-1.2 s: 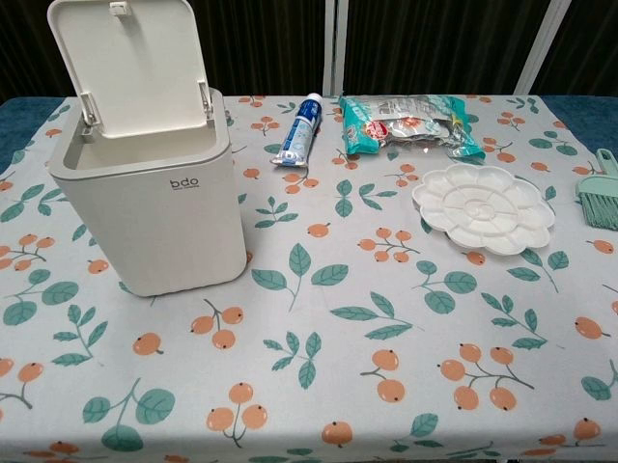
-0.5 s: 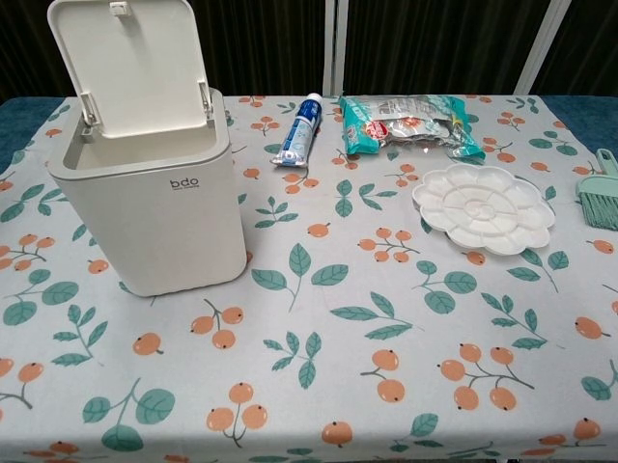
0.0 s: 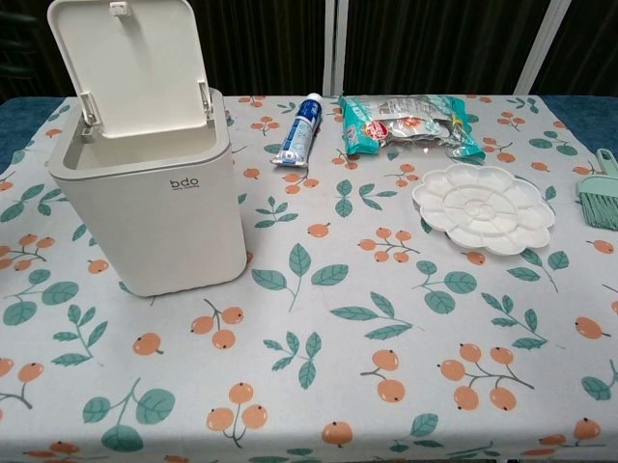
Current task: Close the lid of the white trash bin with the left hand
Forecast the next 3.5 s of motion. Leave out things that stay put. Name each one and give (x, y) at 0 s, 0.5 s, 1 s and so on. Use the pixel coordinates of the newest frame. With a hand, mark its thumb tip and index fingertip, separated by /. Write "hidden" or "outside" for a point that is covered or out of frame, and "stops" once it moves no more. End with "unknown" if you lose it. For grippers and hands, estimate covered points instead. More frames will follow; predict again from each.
white trash bin lid: (134, 64) (134, 64) (127, 78) (129, 101) (137, 124) (144, 131) stops
left black robot hand: (0, 108)/(36, 71) (0, 92)/(80, 69) (0, 64)/(104, 62) (29, 87)/(107, 97) (53, 158)/(113, 126) (70, 202)/(121, 140) (66, 186)/(112, 118) outside

